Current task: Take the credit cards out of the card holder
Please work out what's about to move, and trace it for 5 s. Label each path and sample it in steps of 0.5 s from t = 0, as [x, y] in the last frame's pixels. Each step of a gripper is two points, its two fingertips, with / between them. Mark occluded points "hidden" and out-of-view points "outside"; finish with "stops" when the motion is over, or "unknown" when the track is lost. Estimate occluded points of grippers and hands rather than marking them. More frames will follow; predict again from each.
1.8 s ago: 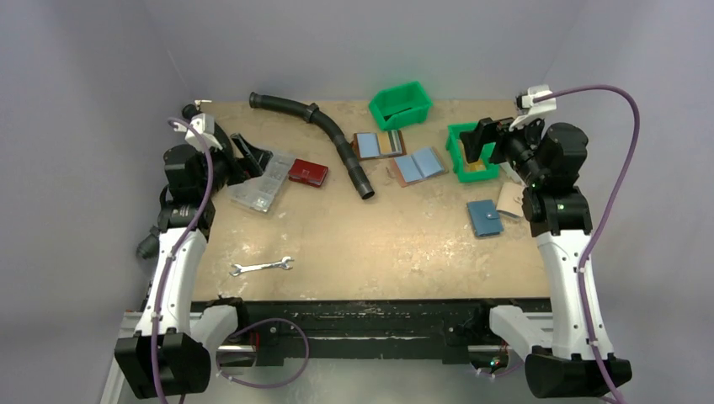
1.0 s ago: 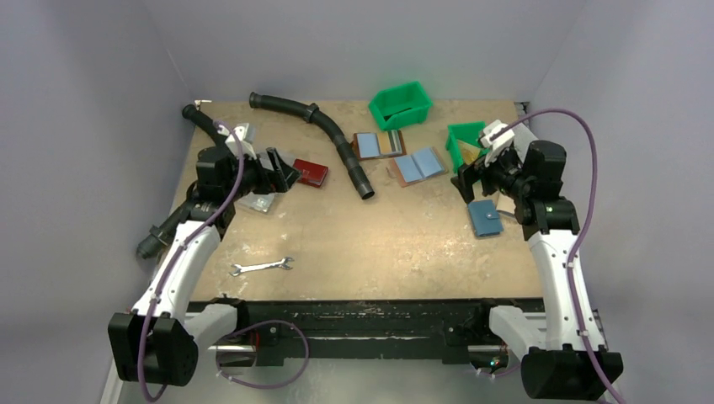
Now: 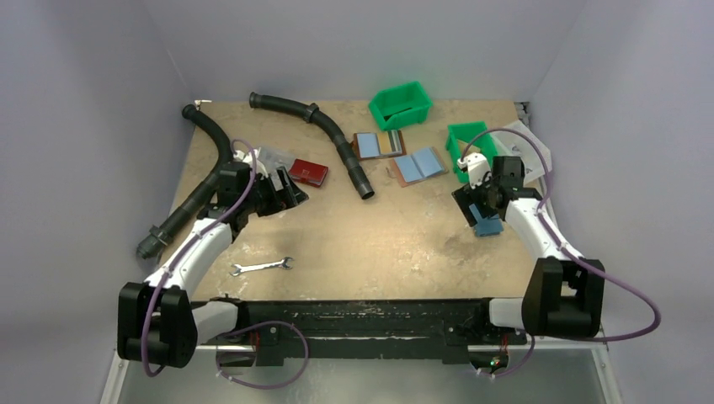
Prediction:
blue card holder: [484, 218] [484, 218] [484, 218] hidden hidden hidden hidden [380, 231] [380, 231] [381, 231] [388, 229]
robot's left gripper: [286, 203]/[307, 196] [283, 201]/[305, 195] [282, 200]/[304, 195] [281, 200]/[304, 195] [284, 201]/[306, 196] [299, 211]/[318, 206] [337, 244]/[355, 234] [347, 244]/[362, 228] [347, 246]/[359, 231] [353, 242]/[362, 226] [368, 237]/[373, 222]
robot's right gripper: [467, 216]/[494, 201] [467, 225]/[493, 210] [468, 229]/[489, 215] [476, 231]/[487, 223] [473, 229]/[473, 229] [388, 246]/[392, 234] [394, 237]/[398, 219] [391, 230]/[396, 212] stops

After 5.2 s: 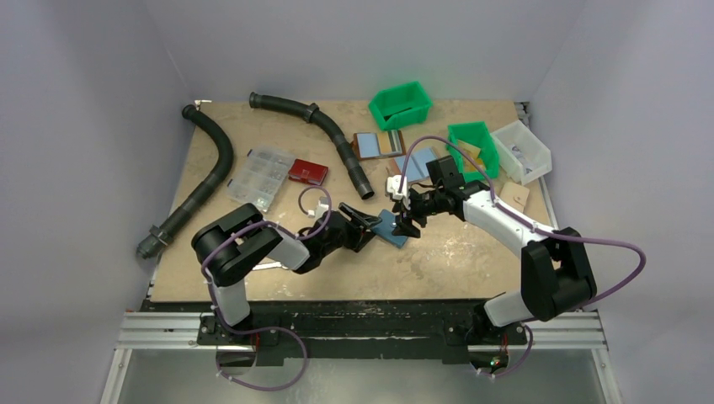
blue card holder: [390, 229] [395, 228] [402, 229] [404, 228] [405, 228] [406, 227] [401, 227] [386, 233] [373, 242] stops
robot's left gripper: [374, 234]/[380, 221] [377, 232]/[383, 221] [385, 235]/[393, 224] [383, 235]/[391, 225] [382, 237]/[393, 227] [391, 233]/[402, 223] [391, 229]/[391, 228] [370, 233]/[370, 233] [363, 241]/[363, 241] stops
robot's right gripper: [391, 234]/[392, 213] [395, 228]/[397, 208] [400, 231]/[403, 216] [400, 226]/[405, 213] [405, 225]/[410, 214] [408, 227]/[413, 218] [407, 229]/[412, 219] [411, 223]/[414, 199] [408, 241]/[403, 208] [403, 242]/[399, 211] [399, 246]/[395, 219]

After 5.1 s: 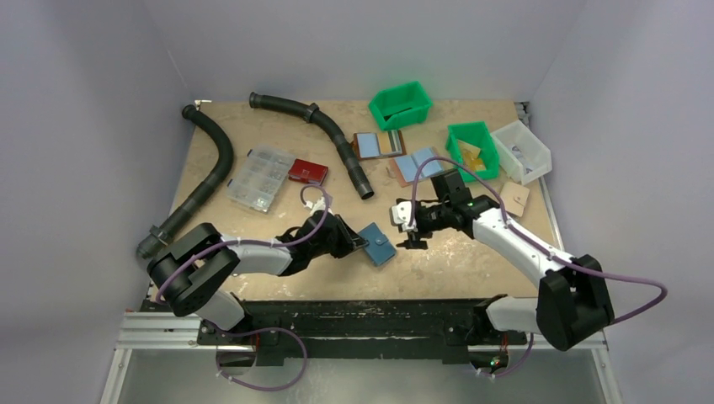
robot's left gripper: [366, 243]/[367, 243] [372, 246]/[372, 246] [372, 247]/[372, 247] [370, 249]/[371, 249] [370, 250]/[370, 249] [370, 249]/[371, 248] [368, 247]/[369, 247] [365, 246]/[366, 245] [369, 237]/[370, 237] [350, 228]/[362, 227] [320, 210]/[346, 208]
robot's right gripper: [395, 247]/[391, 222] [383, 257]/[378, 239] [382, 253]/[379, 239] [381, 254]/[377, 240] [379, 250]/[378, 247] [381, 247]/[381, 245] [392, 239]/[392, 237] [400, 235]/[400, 234] [405, 234]/[405, 229] [402, 234]/[401, 224] [400, 237]/[399, 226]

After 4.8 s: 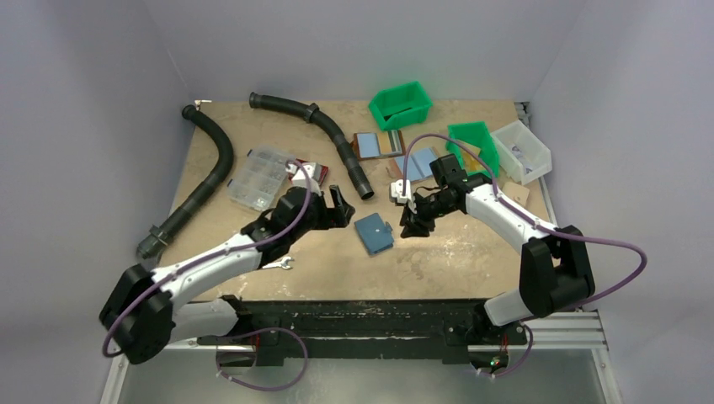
robot's left gripper: [329, 210]/[353, 209] [320, 220]/[346, 218] [338, 237]/[360, 238] [347, 248]/[368, 256] [342, 246]/[365, 253] [348, 241]/[372, 245] [351, 248]/[376, 247] [355, 245]/[381, 243] stops
robot's right gripper: [400, 236]/[399, 226] [398, 235]/[398, 224] [394, 232]/[396, 222] [382, 238]/[383, 231] [384, 224]/[385, 223] [389, 224]/[390, 223] [381, 231]/[382, 230] [373, 240]/[374, 239] [370, 242]/[370, 242] [368, 245]/[368, 244] [368, 248]/[368, 248]

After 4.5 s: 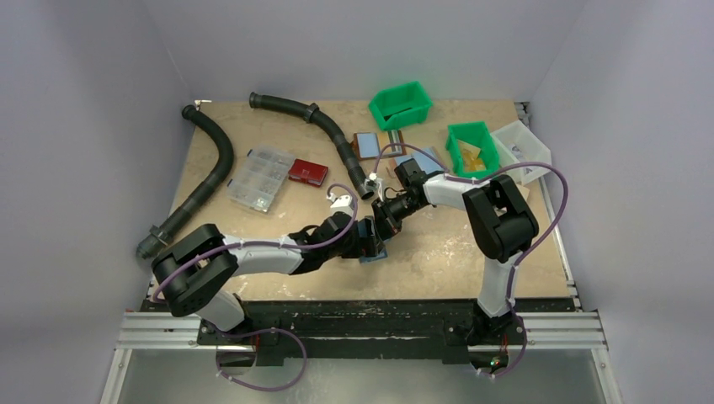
blue card holder: [371, 240] [368, 241] [365, 242] [362, 242] [360, 244] [358, 245] [356, 246] [356, 246] [356, 245] [354, 245] [349, 248]
robot's left gripper: [358, 246]/[384, 245] [359, 245]/[384, 246] [362, 246]/[377, 246] [349, 247]/[350, 247] [349, 246]/[357, 242] [327, 239]/[336, 237] [350, 224]/[355, 225] [363, 249]/[370, 251] [354, 245]/[372, 248] [361, 241]/[366, 242] [345, 244]/[346, 244]
robot's right gripper: [368, 245]/[368, 245] [368, 248]/[368, 248] [366, 248]/[366, 247] [368, 245]/[369, 242] [374, 240]/[377, 236] stops

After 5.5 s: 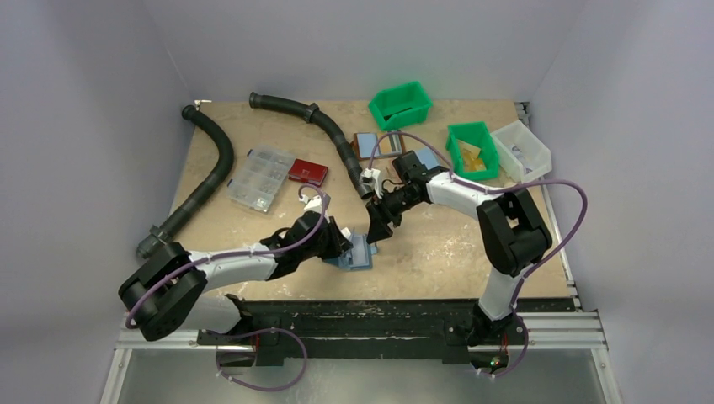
blue card holder: [351, 251] [359, 252] [356, 251] [358, 248] [358, 241] [358, 236] [357, 238] [350, 245] stops
robot's left gripper: [351, 245]/[352, 245] [354, 244]/[355, 244] [353, 247]/[353, 247] [354, 248]/[354, 249] [352, 244]/[352, 244] [340, 232]/[342, 233] [323, 223]/[335, 226] [332, 214]/[345, 218] [378, 270]/[386, 278] [370, 264]/[383, 270] [350, 251]/[367, 256]
robot's right gripper: [367, 242]/[371, 230] [367, 244]/[375, 230] [369, 251]/[374, 237] [370, 254]/[372, 242] [369, 249]/[369, 247] [370, 245]/[370, 244] [368, 247]/[368, 246] [364, 252]/[365, 252] stops

